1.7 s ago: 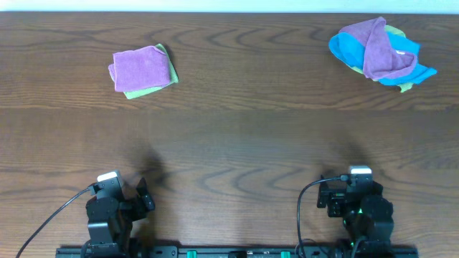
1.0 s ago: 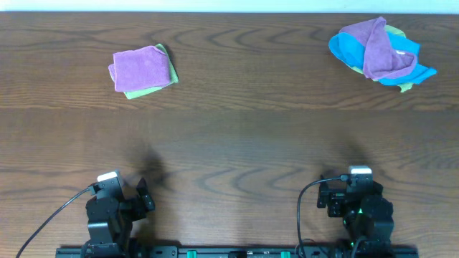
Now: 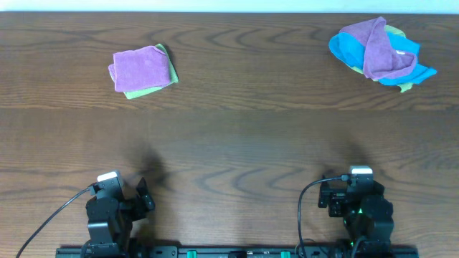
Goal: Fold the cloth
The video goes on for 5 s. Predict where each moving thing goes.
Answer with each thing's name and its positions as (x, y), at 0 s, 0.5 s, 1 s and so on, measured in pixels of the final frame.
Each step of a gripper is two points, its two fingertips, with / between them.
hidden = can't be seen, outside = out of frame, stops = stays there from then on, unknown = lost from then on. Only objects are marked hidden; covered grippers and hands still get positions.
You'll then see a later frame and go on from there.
purple cloth with white tag: (380, 50) (380, 50) (380, 50) (380, 50) (380, 50) (380, 50) (379, 50) (378, 48) (352, 88) (274, 114) (240, 139)
robot's right gripper: (324, 177)/(362, 176) (337, 164)/(375, 171) (362, 87)/(402, 97) (381, 62)/(416, 77) (393, 48)/(423, 69) (381, 59)/(399, 83) (388, 68)/(388, 68) (394, 57)/(394, 57) (371, 69)/(371, 69) (274, 104)/(274, 104) (229, 100)/(229, 100)

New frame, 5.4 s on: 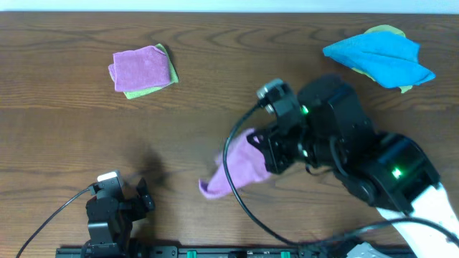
purple cloth with white tag: (240, 163) (238, 117) (237, 112) (236, 107) (235, 102) (235, 102) (235, 102) (239, 103) (255, 107) (267, 111) (270, 113)
robot's left gripper: (114, 183)/(147, 176) (114, 183)/(147, 176) (116, 183)/(148, 174) (130, 174)/(161, 168) (145, 134)/(173, 123) (162, 127)/(184, 114) (163, 126)/(185, 112) (163, 126)/(184, 111) (191, 128)/(212, 113) (211, 117)/(230, 104) (238, 123)/(256, 114)
robot's right gripper: (250, 140)/(250, 140) (223, 66)/(250, 60) (247, 71)/(284, 67) (257, 126)/(288, 120) (256, 154)/(283, 150) (253, 152)/(275, 152) (255, 145)/(267, 147) (268, 149)/(268, 149) (296, 124)/(296, 124) (300, 108)/(300, 108) (300, 113)/(300, 113)

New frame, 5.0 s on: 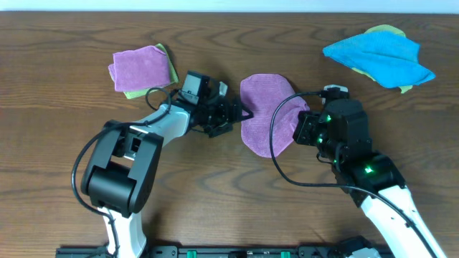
purple cloth with white tag: (270, 113) (271, 114) (274, 116) (270, 113) (260, 105) (256, 103) (255, 113) (265, 126) (252, 140) (245, 154) (246, 147)
robot's left gripper: (238, 123)/(256, 114) (251, 127)/(269, 118) (268, 132)/(272, 130) (242, 107)/(242, 107) (227, 89)/(227, 89) (205, 68)/(205, 68) (206, 78)/(206, 77) (223, 106)/(223, 105) (195, 118)/(195, 118) (179, 124)/(180, 123) (189, 128)/(189, 127)
robot's right gripper: (300, 113)/(300, 113) (300, 114)/(300, 114) (301, 116)/(301, 116) (305, 119)/(305, 119) (302, 113)/(302, 113) (302, 104)/(302, 104) (307, 137)/(307, 137) (312, 141)/(312, 141) (302, 153)/(302, 153) (307, 167)/(307, 167) (301, 149)/(301, 149)

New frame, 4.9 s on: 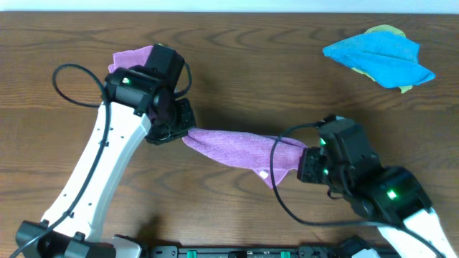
purple cloth with white tag: (247, 152) (241, 130) (238, 118) (239, 118) (239, 118) (239, 118) (242, 119) (242, 120) (243, 120) (244, 122) (238, 126)
robot's left gripper: (189, 127)/(189, 126) (196, 103)/(197, 103) (184, 83)/(213, 74) (167, 114)/(195, 103) (179, 129)/(203, 117) (185, 118)/(206, 108) (204, 121)/(210, 118) (201, 125)/(212, 120) (199, 125)/(211, 121) (215, 131)/(215, 131) (203, 133)/(203, 133)
robot's right gripper: (303, 156)/(303, 156) (291, 121)/(291, 121) (284, 84)/(308, 87) (290, 125)/(313, 131) (279, 136)/(300, 143) (279, 134)/(298, 141) (282, 136)/(301, 143) (289, 139)/(308, 147) (289, 139)/(307, 147) (288, 140)/(305, 147) (281, 149)/(298, 156)

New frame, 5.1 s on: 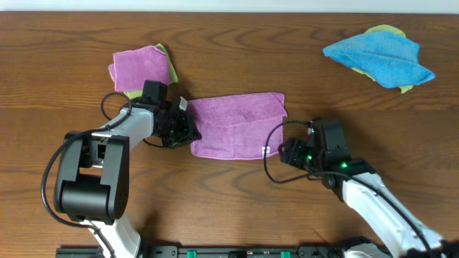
purple cloth with white tag: (237, 127) (238, 127) (238, 128) (236, 115) (233, 101) (231, 92) (231, 98) (233, 109) (237, 128) (242, 144) (243, 135)
robot's left gripper: (204, 133)/(204, 133) (206, 135)/(206, 135) (207, 134)/(207, 134) (193, 110)/(193, 110) (190, 89)/(190, 89) (188, 59)/(188, 59) (193, 70)/(193, 70) (192, 114)/(192, 114) (200, 149)/(200, 149) (196, 170)/(196, 169) (199, 154)/(199, 154)
robot's right gripper: (279, 147)/(296, 153) (272, 141)/(285, 148) (275, 142)/(275, 142) (280, 114)/(280, 114) (289, 97)/(289, 97) (286, 63)/(286, 63) (290, 61)/(290, 61) (286, 102)/(286, 102) (291, 151)/(291, 151) (297, 175)/(297, 175) (295, 157)/(295, 157)

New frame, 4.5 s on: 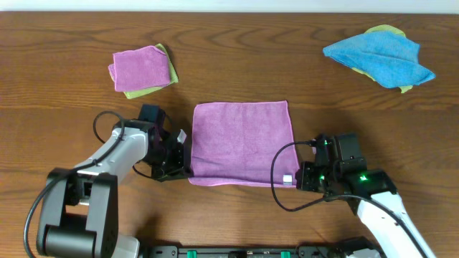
purple cloth with white tag: (242, 144) (243, 135) (243, 126) (241, 120) (239, 117) stops
robot's left gripper: (196, 170)/(196, 169) (199, 154)/(199, 154) (203, 122)/(203, 122) (196, 104)/(197, 104) (197, 99)/(197, 99) (196, 99)/(196, 99) (192, 100)/(197, 95) (185, 97)/(194, 89) (206, 97)/(206, 96) (203, 112)/(204, 111) (201, 114)/(202, 113)
robot's right gripper: (297, 175)/(297, 175) (295, 157)/(295, 157) (292, 128)/(292, 128) (290, 116)/(290, 116) (289, 107)/(289, 107) (286, 105)/(287, 105) (283, 104)/(293, 105) (284, 98)/(301, 101) (289, 112)/(309, 121) (284, 114)/(303, 125) (277, 119)/(294, 131)

